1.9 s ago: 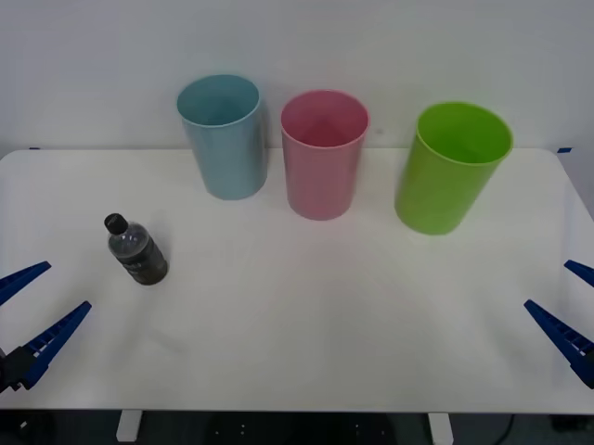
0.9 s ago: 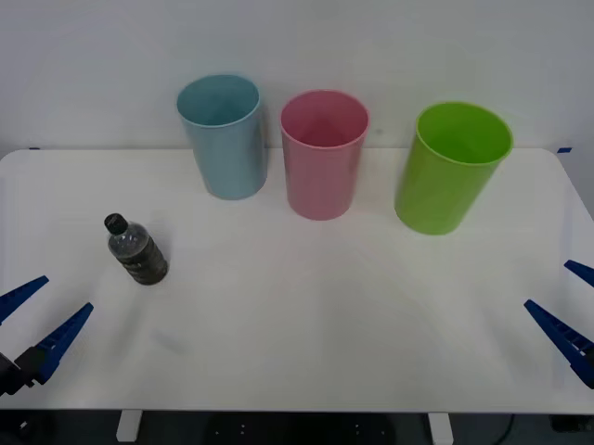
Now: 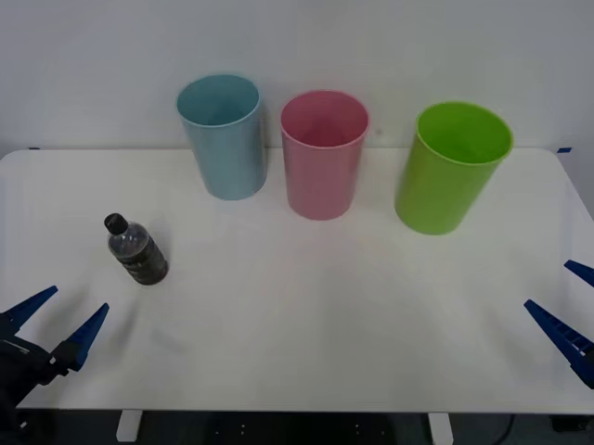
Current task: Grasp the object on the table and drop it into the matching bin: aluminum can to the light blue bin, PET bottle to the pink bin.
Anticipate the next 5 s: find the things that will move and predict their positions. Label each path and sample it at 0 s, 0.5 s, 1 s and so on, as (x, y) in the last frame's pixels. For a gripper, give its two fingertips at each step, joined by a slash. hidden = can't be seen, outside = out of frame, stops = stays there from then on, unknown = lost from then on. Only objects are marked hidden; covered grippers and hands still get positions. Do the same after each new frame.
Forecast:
PET bottle with black cap: (137, 251) (137, 251) (137, 251) (137, 251) (137, 251) (137, 251) (136, 250) (130, 240) (121, 216) (121, 182) (133, 152)
robot's left gripper: (102, 305)/(54, 290) (116, 293)/(71, 279) (137, 276)/(93, 264) (155, 260)/(112, 250) (165, 249)/(123, 239) (164, 246)/(128, 237) (150, 243)/(140, 240) (145, 232)/(136, 229) (138, 208)/(128, 206) (140, 174)/(132, 172) (154, 143)/(145, 141)

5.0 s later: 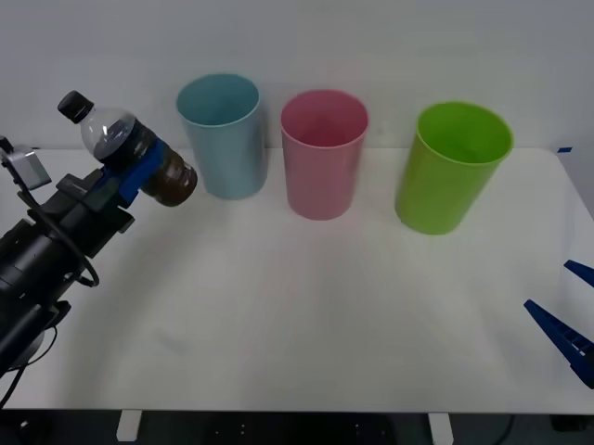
PET bottle with black cap: (133, 152) (175, 112) (229, 69) (282, 54) (311, 47) (324, 72) (327, 118) (329, 164) stops
robot's left gripper: (154, 143)/(145, 141) (197, 104)/(187, 101) (249, 60)/(239, 57) (302, 48)/(292, 43) (336, 43)/(325, 38) (343, 41)/(332, 36) (358, 44)/(320, 29) (351, 50)/(306, 32) (321, 66)/(279, 48) (272, 93)/(234, 70) (192, 128)/(155, 102)

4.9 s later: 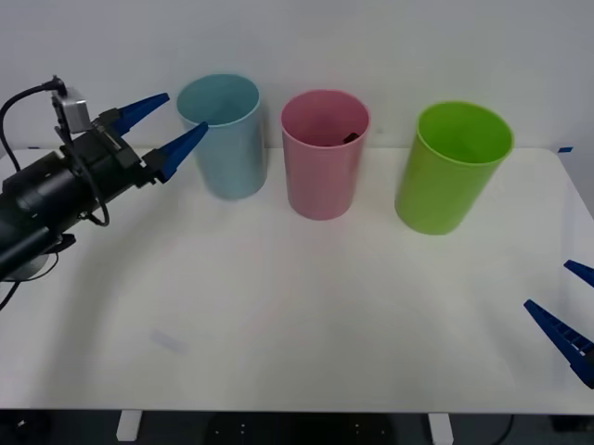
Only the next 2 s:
robot's left gripper: (202, 122)/(166, 96) (139, 166)/(102, 136) (97, 209)/(54, 175) (58, 256)/(13, 221) (47, 285)/(3, 251)

